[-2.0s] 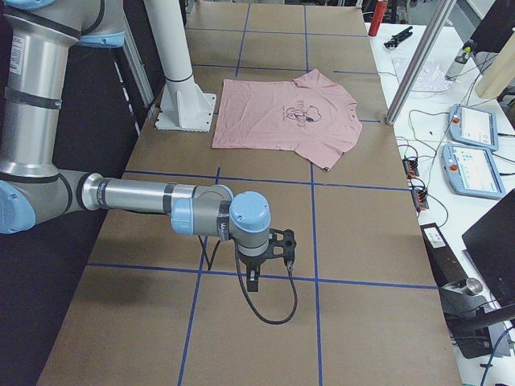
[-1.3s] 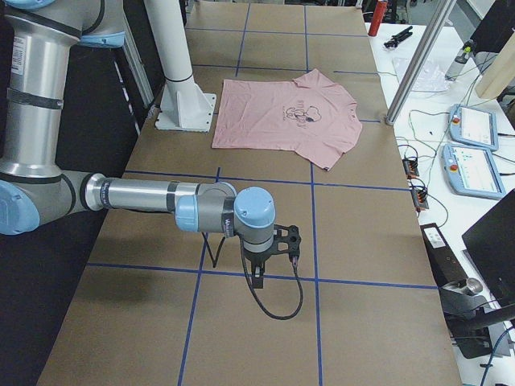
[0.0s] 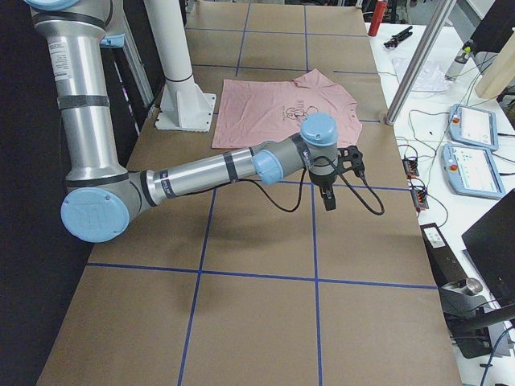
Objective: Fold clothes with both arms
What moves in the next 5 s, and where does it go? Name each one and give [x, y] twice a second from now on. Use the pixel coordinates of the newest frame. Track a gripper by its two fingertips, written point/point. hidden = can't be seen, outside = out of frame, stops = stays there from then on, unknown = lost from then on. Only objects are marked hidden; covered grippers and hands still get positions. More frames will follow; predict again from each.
robot's left gripper: outside/[326, 3] [330, 40]/[324, 46] [328, 49]/[323, 55] stops
robot's right gripper: [321, 184]/[329, 209] [325, 160]/[328, 181] [328, 152]/[327, 169] [334, 157]/[333, 171] [329, 160]/[328, 173] [328, 164]/[327, 174] [328, 167]/[328, 172] [330, 161]/[330, 161] [330, 133]/[330, 133] [329, 124]/[329, 124] [334, 118]/[331, 128]

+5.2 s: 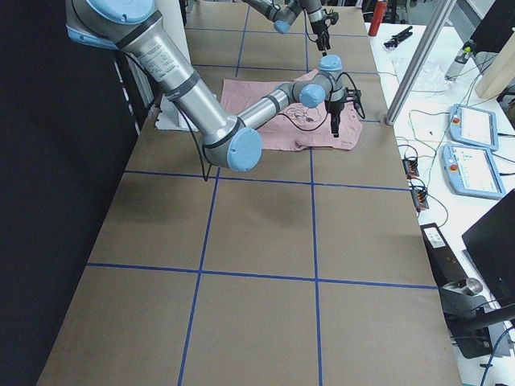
robot's left gripper: [327, 51]/[323, 58] [323, 61]/[322, 67] [319, 67]/[319, 72] [317, 69]/[316, 74] [315, 71]/[315, 75] [315, 73]/[315, 74] [316, 72]/[316, 72] [311, 76]/[311, 76] [314, 88]/[314, 89] [318, 92]/[318, 93] [311, 80]/[310, 87]
robot's right gripper: [337, 123]/[336, 136] [340, 143]/[342, 159] [340, 145]/[342, 161] [340, 145]/[342, 162] [340, 145]/[343, 162] [340, 145]/[343, 162] [340, 145]/[343, 162] [340, 146]/[343, 162] [339, 145]/[342, 162] [339, 145]/[341, 161] [328, 135]/[330, 151]

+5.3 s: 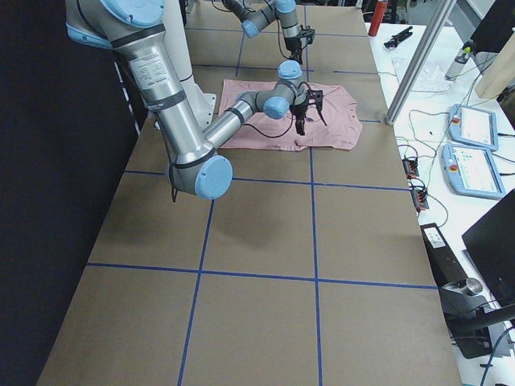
robot's left gripper: [300, 67]/[297, 77] [272, 66]/[271, 74] [248, 75]/[249, 80] [234, 80]/[236, 84] [230, 79]/[232, 84] [226, 80]/[227, 84] stops
robot's right gripper: [304, 119]/[303, 135] [257, 112]/[252, 127] [234, 121]/[227, 134] [228, 125]/[222, 133] stops

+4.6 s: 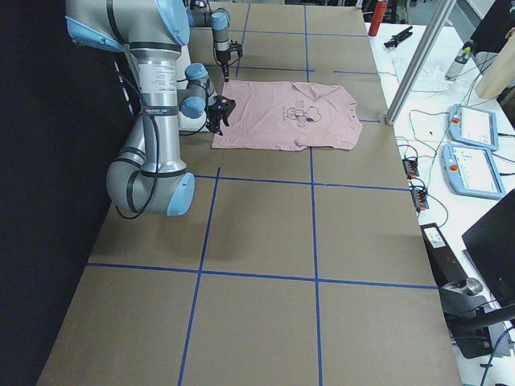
pink T-shirt: [287, 115] [287, 115] [287, 115] [287, 115] [287, 115] [287, 115] [287, 115] [287, 115] [287, 115] [280, 111] [272, 106]
robot's left gripper: [226, 82]/[227, 83] [226, 82]/[226, 82] [226, 82]/[226, 82] [226, 82]/[226, 82] [226, 82]/[226, 82] [225, 83]/[225, 83] [225, 82]/[225, 83] [225, 82]/[225, 83] [225, 82]/[225, 83] [224, 79]/[224, 79] [213, 48]/[213, 48]
robot's right gripper: [227, 127]/[221, 135] [227, 127]/[221, 136] [225, 135]/[220, 142] [221, 139]/[217, 145] [219, 140]/[215, 146] [218, 143]/[214, 149] [217, 143]/[213, 149] [216, 145]/[215, 145] [218, 144]/[218, 144] [219, 135]/[219, 135] [212, 108]/[212, 108]

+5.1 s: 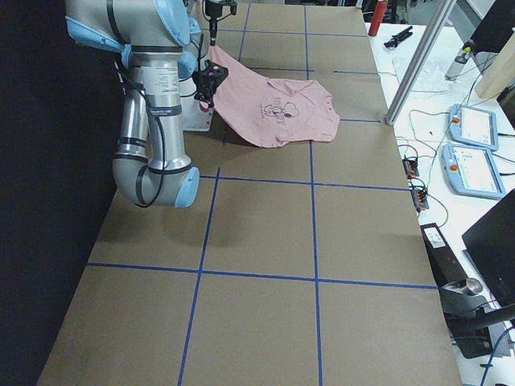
pink T-shirt: [271, 105] [277, 107] [282, 109] [290, 110] stops
robot's left gripper: [213, 45]/[213, 45] [228, 45]/[228, 45] [264, 50]/[264, 51] [297, 56]/[297, 56] [314, 68]/[314, 70] [313, 55]/[310, 66] [289, 58]/[287, 66] [269, 74]/[269, 79] [262, 78]/[262, 83] [260, 81]/[260, 81] [255, 76]/[255, 76]
robot's right gripper: [212, 104]/[212, 104] [222, 95]/[222, 95] [266, 104]/[266, 104] [303, 115]/[303, 115] [329, 128]/[327, 132] [334, 120]/[330, 134] [325, 120]/[322, 135] [322, 119]/[319, 134] stops

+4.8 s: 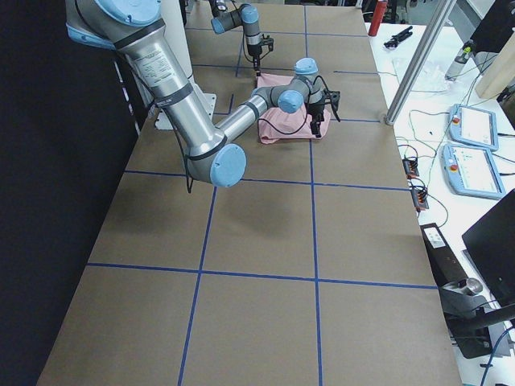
pink T-shirt: [293, 108] [291, 107] [291, 106] [291, 106] [291, 106] [300, 100] [313, 93] [321, 89] [324, 88] stops
robot's left gripper: [258, 77]/[258, 77] [254, 76]/[254, 78] [254, 74]/[253, 80] [253, 78]/[253, 79] [255, 77]/[255, 77] [287, 68]/[287, 68] [330, 67]/[330, 67] [346, 60]/[346, 60] [346, 51]/[341, 59] stops
robot's right gripper: [322, 122]/[318, 137] [321, 123]/[318, 138] [321, 123]/[318, 138] [321, 124]/[318, 138] [321, 124]/[317, 139] [321, 125]/[317, 140] [322, 125]/[319, 139] [322, 121]/[320, 137] [316, 115]/[315, 130] [313, 108]/[311, 120] [306, 104]/[304, 114]

